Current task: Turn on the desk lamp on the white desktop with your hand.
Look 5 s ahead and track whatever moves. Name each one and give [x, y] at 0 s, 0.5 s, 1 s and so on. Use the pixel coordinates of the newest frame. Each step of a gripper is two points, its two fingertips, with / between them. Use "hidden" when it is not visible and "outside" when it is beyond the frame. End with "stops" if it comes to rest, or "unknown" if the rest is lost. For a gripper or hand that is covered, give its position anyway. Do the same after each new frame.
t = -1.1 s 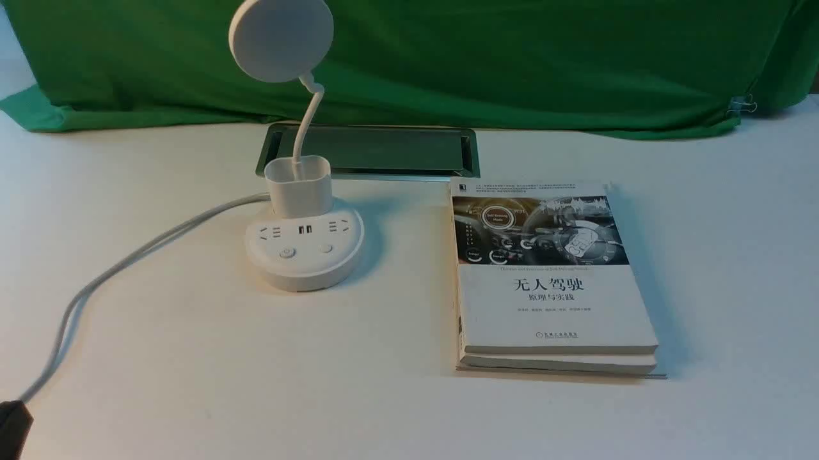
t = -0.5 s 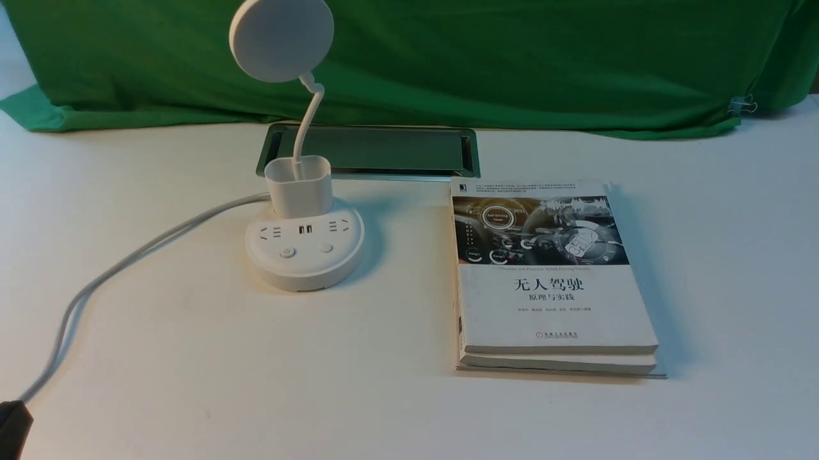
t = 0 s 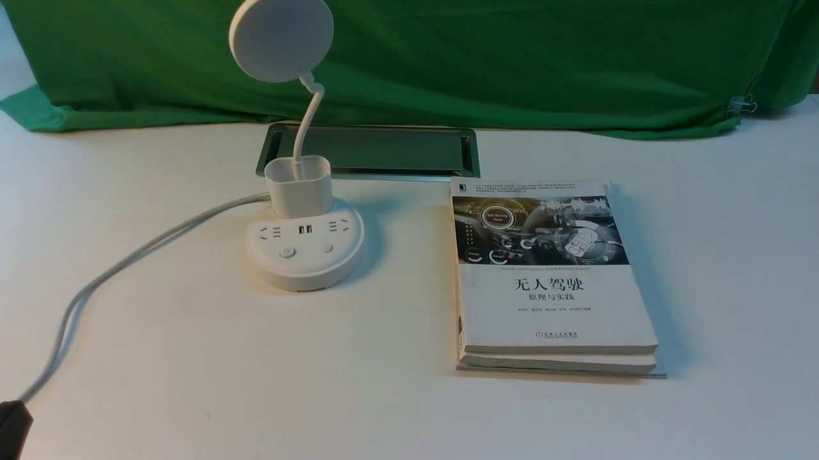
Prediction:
robot's left gripper: [17, 402]/[18, 402] outside outside outside [228, 331]/[228, 331] [305, 272]/[305, 272] [341, 227]/[341, 227] [334, 228]/[335, 228] [334, 237]/[334, 237] [338, 248]/[338, 248] [334, 245]/[334, 245]

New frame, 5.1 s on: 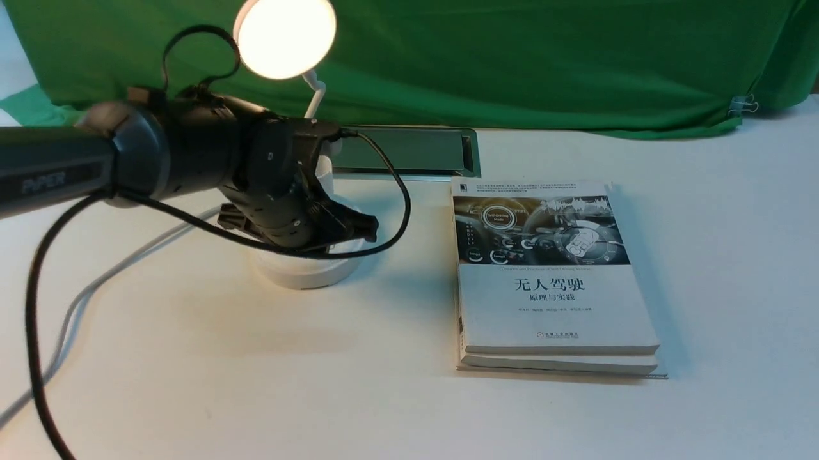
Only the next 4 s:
robot's left gripper: [330, 237]/[331, 237] [322, 290]/[322, 290] [203, 211]/[203, 211] [82, 214]/[83, 215] outside [15, 400]/[16, 400] stops

